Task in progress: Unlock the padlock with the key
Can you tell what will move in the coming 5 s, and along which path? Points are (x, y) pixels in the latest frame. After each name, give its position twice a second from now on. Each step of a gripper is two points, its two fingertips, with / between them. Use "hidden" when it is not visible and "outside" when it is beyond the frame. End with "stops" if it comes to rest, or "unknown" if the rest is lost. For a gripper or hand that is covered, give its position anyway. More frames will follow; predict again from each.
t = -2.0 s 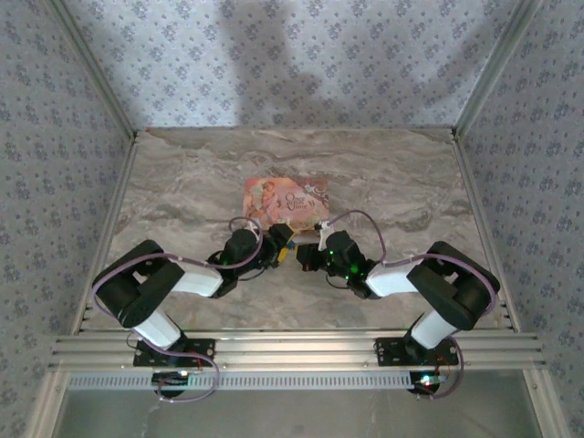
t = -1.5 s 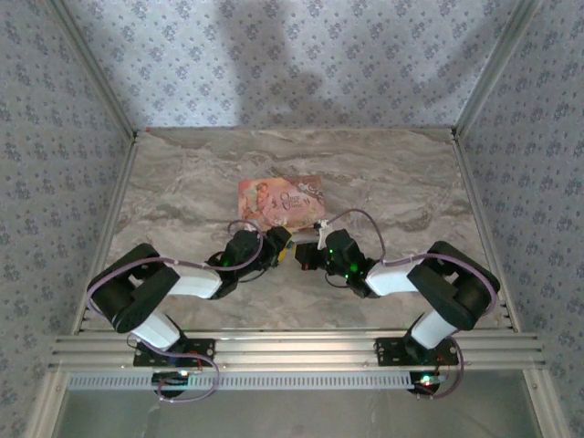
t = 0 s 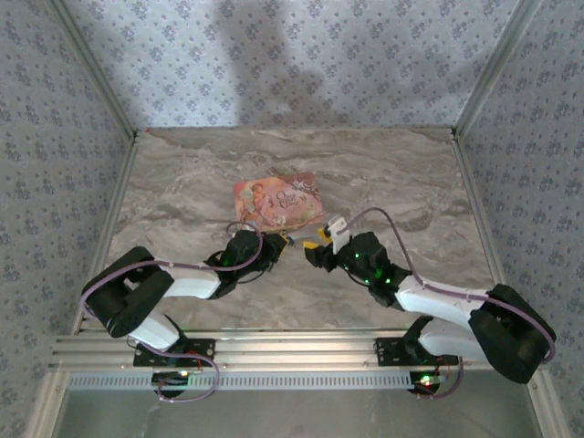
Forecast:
robot's left gripper: (286, 243)/(287, 241) (286, 244)/(287, 242) (286, 244)/(287, 242) (286, 244)/(287, 242) (286, 243)/(287, 241) (286, 243)/(287, 241) (287, 242)/(287, 240) (279, 249)/(283, 241) (243, 228)/(251, 215) (255, 221)/(265, 211) (278, 248)/(288, 239)
robot's right gripper: (304, 243)/(318, 233) (296, 265)/(306, 248) (290, 255)/(297, 243) (293, 248)/(295, 244) stops

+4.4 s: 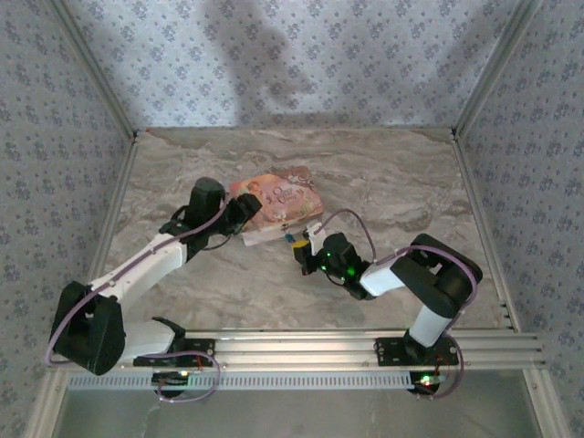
robot's left gripper: (251, 216)/(260, 205) (275, 246)/(286, 237) (283, 249)/(292, 241) (276, 242)/(287, 232) (259, 230)/(271, 219) (239, 203)/(252, 192) (251, 194)/(265, 186) (258, 208)/(273, 202) (262, 212)/(278, 208) (262, 216)/(278, 211) (256, 199)/(273, 194)
robot's right gripper: (294, 246)/(294, 246) (293, 246)/(294, 246) (293, 247)/(294, 246) (295, 244)/(295, 244) (294, 248)/(297, 248) (303, 241)/(313, 241) (294, 222)/(309, 220) (294, 222)/(309, 221) (295, 219)/(310, 217) (295, 218)/(310, 216) (309, 218)/(325, 214)

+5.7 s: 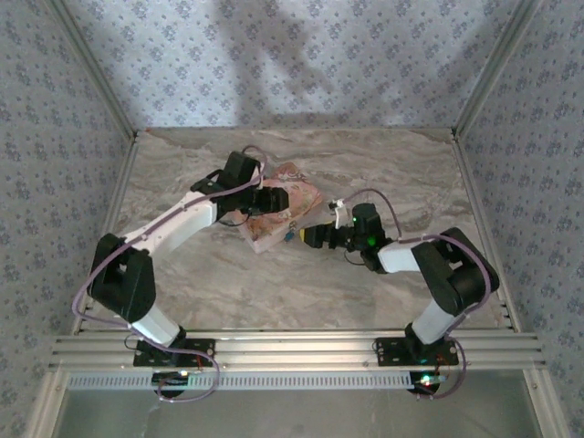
robot's right gripper: (301, 231)/(314, 228) (288, 233)/(300, 230) (282, 233)/(293, 229) (282, 234)/(291, 230) (283, 234)/(290, 232) (284, 235)/(289, 233) (284, 235)/(288, 234) (286, 234)/(287, 234) (290, 232)/(290, 232) (293, 230)/(294, 230) (294, 229)/(294, 229)

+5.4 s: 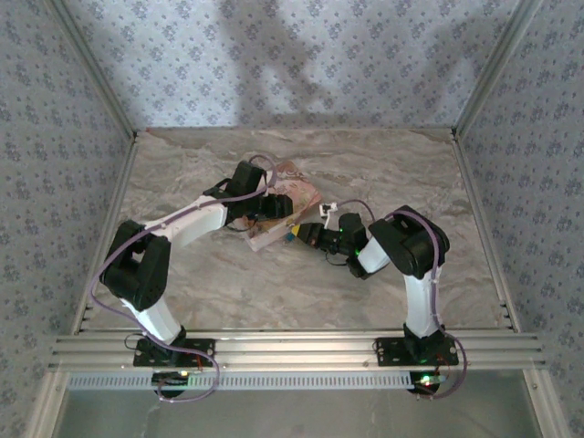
small blue padlock with key: (290, 235) (292, 233) (294, 230) (303, 227) (312, 225) (322, 233) (336, 251) (347, 269) (350, 284) (346, 286) (343, 288)
robot's left gripper: (277, 213)/(291, 210) (278, 214)/(293, 211) (278, 214)/(293, 211) (277, 215)/(296, 212) (265, 205)/(288, 201) (230, 211)/(258, 207) (204, 213)/(233, 207) (198, 214)/(227, 207) stops
robot's right gripper: (294, 228)/(294, 228) (296, 227)/(296, 227) (298, 224)/(298, 225) (308, 222)/(308, 222) (318, 218)/(318, 218) (321, 221)/(321, 222) (336, 237)/(337, 237) (350, 264)/(351, 264) (348, 278)/(348, 278) (340, 284)/(341, 284) (335, 283)/(336, 283)

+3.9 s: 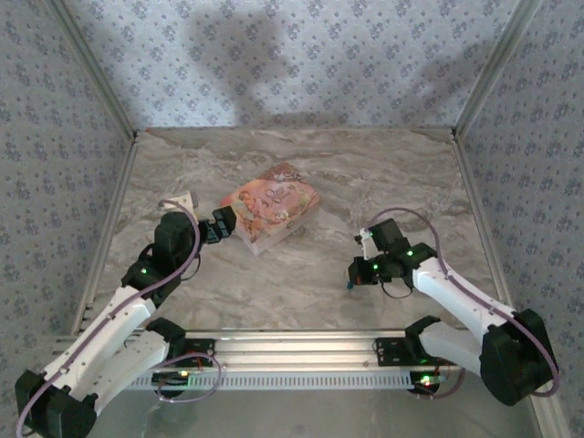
small blue padlock with key: (350, 284) (347, 286) (344, 288) stops
robot's left gripper: (198, 215)/(227, 208) (197, 215)/(227, 208) (197, 216)/(227, 208) (198, 216)/(227, 209) (198, 216)/(227, 209) (196, 217)/(226, 210) (194, 215)/(225, 208) (195, 215)/(225, 208) (193, 215)/(223, 207) (156, 209)/(188, 196) (149, 220)/(182, 213)
robot's right gripper: (350, 276)/(350, 276) (341, 282)/(342, 282) (335, 283)/(336, 283) (335, 281)/(340, 280) (338, 261)/(350, 259) (364, 216)/(385, 216) (398, 209)/(429, 217) (401, 211)/(432, 219) (389, 213)/(420, 215) (389, 207)/(419, 208) (389, 207)/(420, 208)

